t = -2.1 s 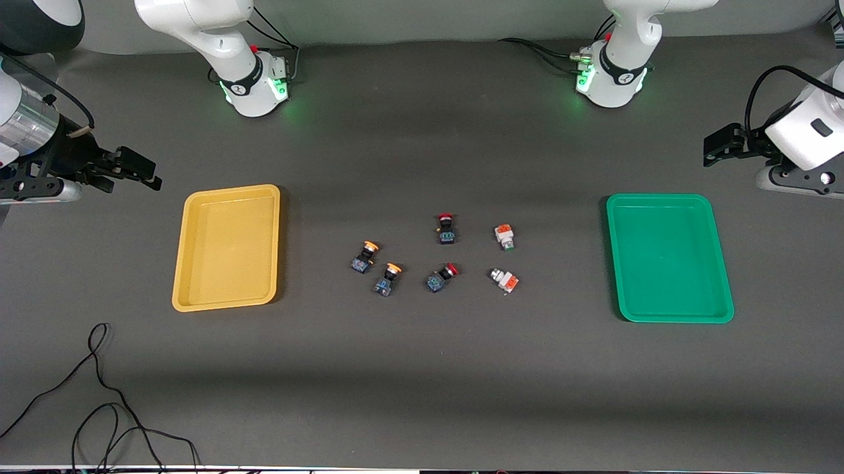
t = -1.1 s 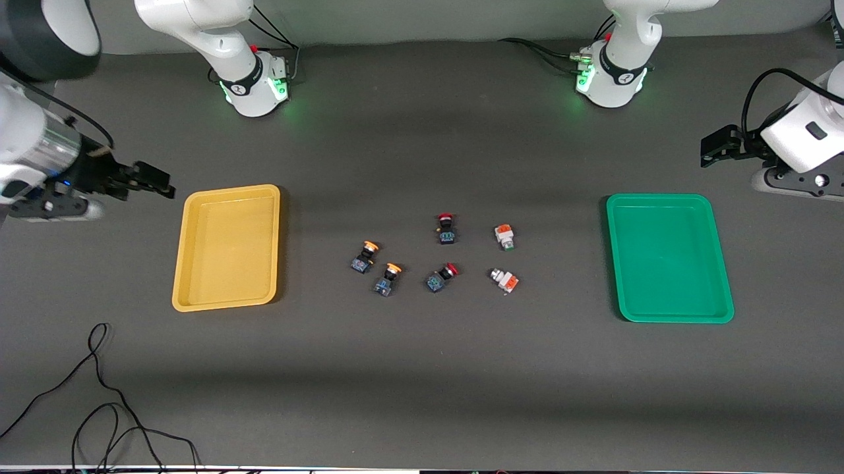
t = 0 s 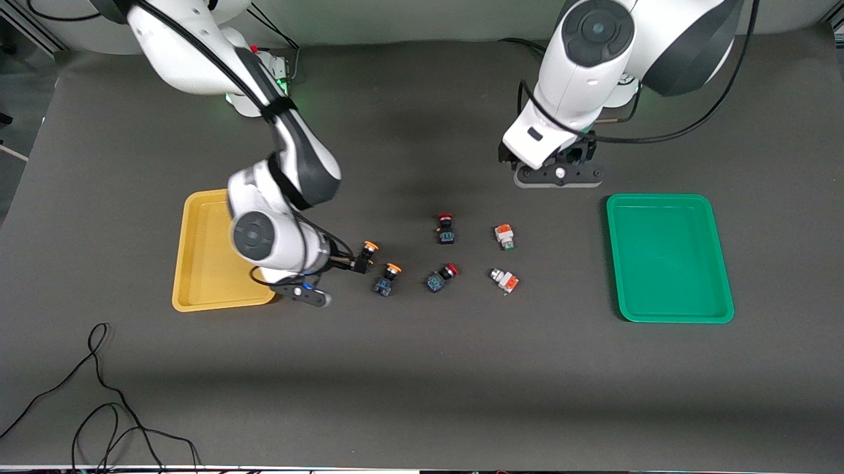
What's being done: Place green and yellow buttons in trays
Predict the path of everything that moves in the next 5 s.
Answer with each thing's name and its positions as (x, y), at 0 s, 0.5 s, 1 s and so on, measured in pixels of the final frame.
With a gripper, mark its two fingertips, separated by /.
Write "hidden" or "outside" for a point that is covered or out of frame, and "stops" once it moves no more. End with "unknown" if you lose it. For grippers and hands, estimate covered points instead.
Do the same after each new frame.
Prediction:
yellow-capped black button: (365, 257) (365, 257) (365, 257) (362, 257) (308, 257) (254, 257) (208, 257) (218, 261) (220, 262) hidden (220, 262)
green button with white and orange body: (504, 237) hidden hidden hidden hidden hidden (629, 211) (651, 245) (646, 260) stops
robot's left gripper: (515, 166)/(564, 165) (503, 206)/(544, 205) (488, 237)/(523, 231) (490, 242)/(521, 233) (498, 240)/(512, 236) (508, 227)/(525, 224) (632, 213)/(651, 213) (667, 250)/(684, 249) (640, 262)/(655, 262) (647, 261)/(685, 261) (666, 259)/(711, 259)
robot's right gripper: (324, 254)/(358, 265) (343, 255)/(373, 268) (342, 254)/(370, 267) (346, 255)/(369, 267) (337, 261)/(349, 268) (201, 250)/(214, 254) (206, 263)/(219, 266) (205, 267)/(223, 270) (224, 268)/(256, 275) (328, 271)/(358, 285) (370, 275)/(397, 293)

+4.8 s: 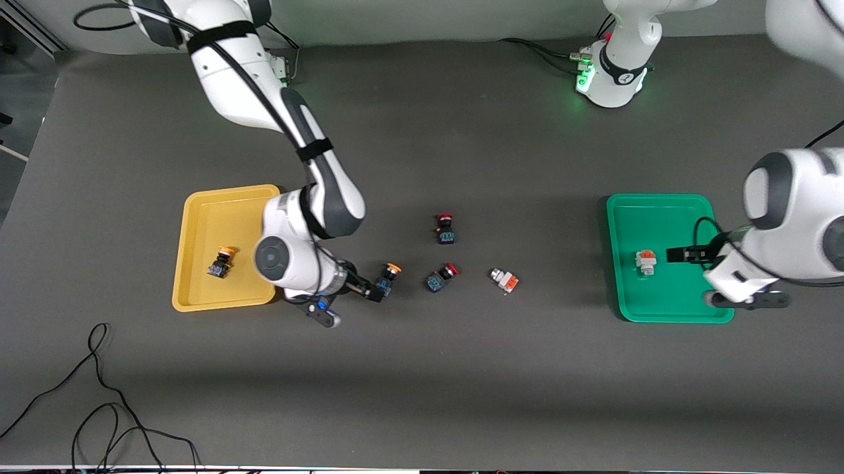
yellow-capped black button: (386, 279) (362, 278) (338, 277) (303, 272) (240, 255) (238, 256) (245, 258) stops
green button with white and orange body: (504, 280) (504, 280) (504, 280) (504, 280) (504, 280) (503, 280) (520, 276) (583, 260) (658, 256) (697, 259) (691, 261)
robot's left gripper: (673, 256)/(716, 256) (612, 258)/(657, 258) (532, 257)/(571, 241) (517, 277)/(542, 244) (505, 296)/(527, 266) (498, 300)/(518, 274) (504, 296)/(513, 284) (551, 276)/(566, 266) (672, 267)/(691, 264) (688, 272)/(705, 271) (681, 270)/(715, 268)
robot's right gripper: (352, 276)/(380, 293) (374, 276)/(400, 293) (374, 288)/(385, 294) (290, 281)/(302, 286) (235, 264)/(246, 267) (231, 262)/(247, 264) (217, 263)/(249, 266) (171, 258)/(212, 259) (145, 233)/(191, 231) (143, 210)/(189, 206) (120, 197)/(166, 194)

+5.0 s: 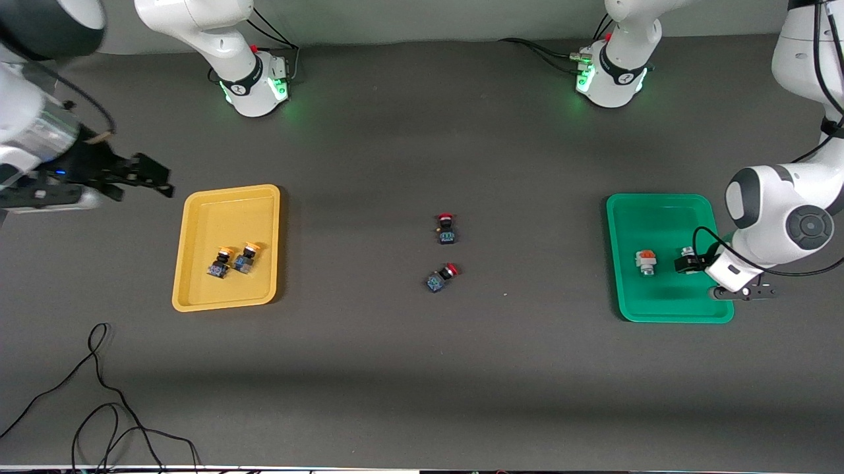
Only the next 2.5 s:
robot's left gripper: (681, 269)/(712, 268) (731, 255)/(778, 253) (725, 203)/(780, 204) (698, 174)/(754, 179) (701, 165)/(756, 170) (701, 165)/(756, 170)
robot's right gripper: (126, 197)/(172, 193) (92, 195)/(138, 195) (98, 192)/(143, 191) (95, 191)/(141, 190) (99, 185)/(144, 183) (102, 185)/(146, 182)

